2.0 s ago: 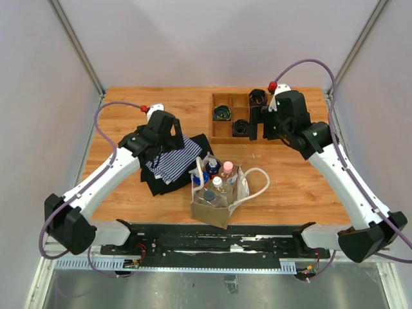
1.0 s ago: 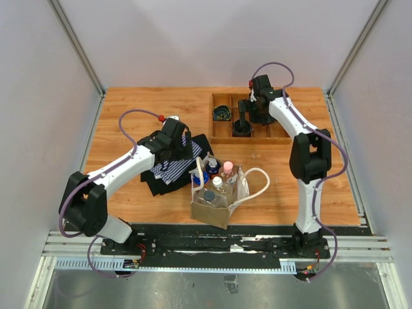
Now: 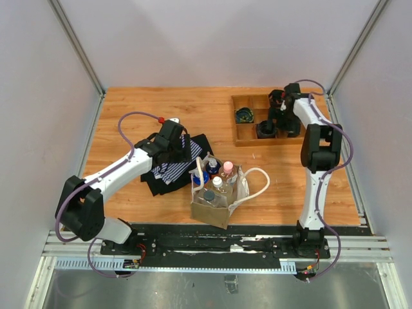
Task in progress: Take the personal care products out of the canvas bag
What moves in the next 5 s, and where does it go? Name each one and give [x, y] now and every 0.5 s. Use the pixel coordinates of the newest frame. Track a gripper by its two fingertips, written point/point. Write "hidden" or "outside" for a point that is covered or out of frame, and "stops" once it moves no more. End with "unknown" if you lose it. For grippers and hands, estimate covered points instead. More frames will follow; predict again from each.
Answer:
wooden compartment tray: [271, 119] [308, 132] [312, 145] [312, 145] [312, 145] [313, 138] [309, 123] [308, 119] stops
blue and white striped cloth: [173, 159] [173, 159] [173, 159] [173, 159] [173, 159] [173, 159] [173, 159] [173, 158] [172, 155] [129, 139] [120, 144]
black folded cloth: [174, 164] [174, 164] [174, 164] [174, 164] [174, 164] [174, 164] [174, 164] [174, 164] [174, 162] [136, 144] [126, 145]
robot's left gripper: [172, 158]/[190, 157] [173, 161]/[190, 160] [172, 158]/[187, 157] [170, 160]/[185, 158] [170, 161]/[186, 159] [173, 158]/[188, 157] [172, 153]/[187, 151] [167, 156]/[184, 153] [170, 166]/[183, 164] [121, 151]/[129, 139] [130, 127]/[141, 117]
robot's right gripper: [268, 136]/[288, 140] [298, 149]/[317, 159] [305, 159]/[327, 167] [285, 140]/[309, 142] [256, 164]/[278, 164] [250, 156]/[270, 157] [258, 116]/[277, 119] [253, 107]/[275, 105] [248, 124]/[272, 118] [248, 130]/[272, 125] [238, 145]/[260, 137]

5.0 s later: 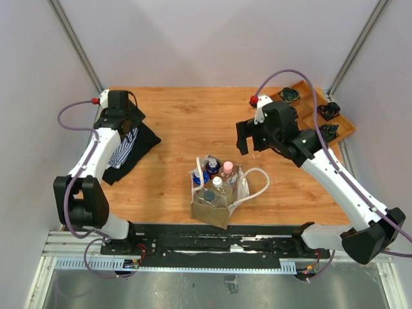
clear bottle with pink cap: [227, 177] [227, 177] [227, 177] [228, 172] [233, 131] [243, 136] [244, 140] [241, 138] stops
orange bottle with navy top: [212, 173] [212, 173] [212, 173] [212, 173] [212, 173] [212, 173] [213, 175] [212, 176] [212, 174] [214, 155] [214, 153]
clear bottle with white cap: [220, 191] [220, 191] [220, 191] [220, 191] [220, 191] [220, 191] [220, 191] [220, 191] [222, 190] [223, 188] [226, 183]
robot's left gripper: [129, 127]/[140, 117] [173, 129]/[186, 125] [179, 131]/[190, 128] [182, 140]/[193, 139] [185, 130]/[194, 129] [213, 144]/[222, 146] [210, 162]/[219, 164] [209, 167]/[218, 170] [211, 165]/[215, 167] [215, 136]/[221, 138] [214, 135]/[220, 137]
robot's right gripper: [238, 144]/[261, 137] [228, 165]/[242, 157] [224, 171]/[232, 166] [227, 166]/[232, 163] [234, 115]/[241, 111] [238, 122]/[244, 120] [240, 127]/[246, 125] [234, 127]/[246, 124] [231, 131]/[252, 125] [232, 145]/[252, 135] [241, 166]/[260, 156]

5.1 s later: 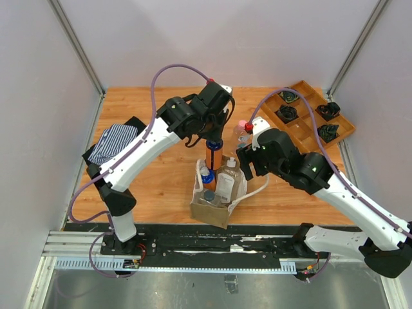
orange bottle with navy top: [214, 153] [203, 139] [185, 137] [179, 143] [183, 145] [184, 148] stops
clear bottle with white cap: [227, 182] [226, 182] [225, 183] [225, 182] [224, 181] [224, 179] [225, 174] [234, 151] [250, 141] [275, 151] [310, 167]
robot's left gripper: [213, 135]/[219, 136] [200, 120]/[207, 121] [179, 116]/[185, 116] [174, 127]/[180, 127] [177, 130]/[183, 130] [180, 137]/[185, 137] [179, 139]/[189, 139] [176, 125]/[188, 125] [203, 122]/[215, 125] [207, 145]/[218, 150] [211, 162]/[220, 167]
robot's right gripper: [241, 166]/[260, 156] [234, 172]/[251, 162] [223, 176]/[238, 167] [219, 171]/[234, 165] [222, 164]/[234, 163] [224, 161]/[231, 160] [226, 158]/[233, 156] [229, 143]/[236, 139] [257, 120]/[265, 117] [267, 122]/[269, 122] [271, 120]/[272, 120]

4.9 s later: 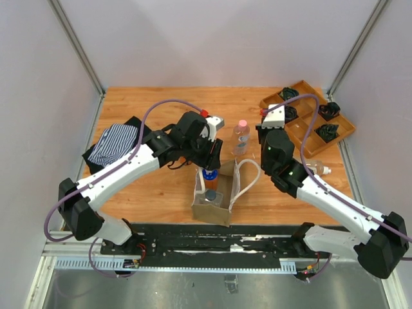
clear bottle with white cap: [310, 167] [310, 167] [310, 167] [307, 170] [298, 171] [281, 150] [273, 128] [256, 121] [251, 118] [253, 117] [256, 117]
robot's left gripper: [210, 161]/[220, 167] [210, 172]/[219, 178] [205, 176]/[214, 182] [204, 176]/[213, 181] [205, 177]/[213, 181] [206, 178]/[213, 182] [208, 179]/[214, 183] stops
robot's right gripper: [270, 120]/[271, 120] [293, 131]/[314, 138] [301, 155]/[318, 171] [301, 166]/[313, 182] [303, 168]/[309, 174] [277, 151]/[287, 152] [270, 136]/[279, 135] [252, 127]/[260, 124] [247, 124]/[254, 121] [251, 125]/[259, 122] [253, 125]/[260, 122]

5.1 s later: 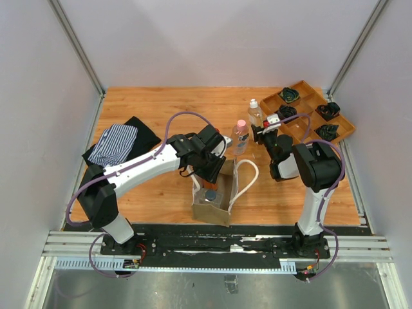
clear bottle with white cap: [256, 117] [255, 117] [256, 117] [254, 114] [249, 107] [259, 126] stops
robot's left gripper: [210, 179]/[215, 183] [209, 178]/[214, 182] [209, 178]/[214, 182] [209, 179]/[214, 182] [211, 179]/[215, 182] [215, 177]/[219, 180] [216, 178]/[216, 178] [222, 147]/[222, 147] [208, 163]/[216, 166] stops
robot's right gripper: [253, 125]/[260, 122] [251, 125]/[262, 121] [254, 124]/[260, 121] [252, 122]/[259, 119] [245, 110]/[252, 108] [248, 125]/[266, 118] [262, 111]/[285, 106] [277, 92]/[304, 88] [269, 114]/[293, 108] [269, 122]/[292, 115] [268, 124]/[291, 118]

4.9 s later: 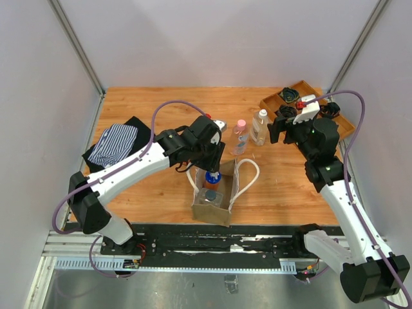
orange bottle with bright blue top: [212, 180] [209, 178] [209, 179] [209, 176] [217, 148] [212, 129] [202, 131] [198, 138] stops
robot's left gripper: [208, 165]/[218, 169] [204, 164]/[214, 167] [204, 168]/[213, 171] [205, 170]/[212, 173] [212, 133]/[220, 135] [206, 109]/[214, 111] [196, 115]/[203, 116] [194, 125]/[201, 125] [194, 124]/[205, 124] [193, 122]/[207, 122] [190, 112]/[205, 112]
robot's right gripper: [268, 124]/[291, 118] [268, 124]/[291, 118] [267, 125]/[291, 118] [267, 125]/[291, 118] [260, 129]/[282, 122] [237, 146]/[253, 134] [217, 176]/[227, 161] [210, 198]/[215, 180] [205, 203]/[210, 187] [203, 199]/[207, 187] [205, 197]/[209, 186]

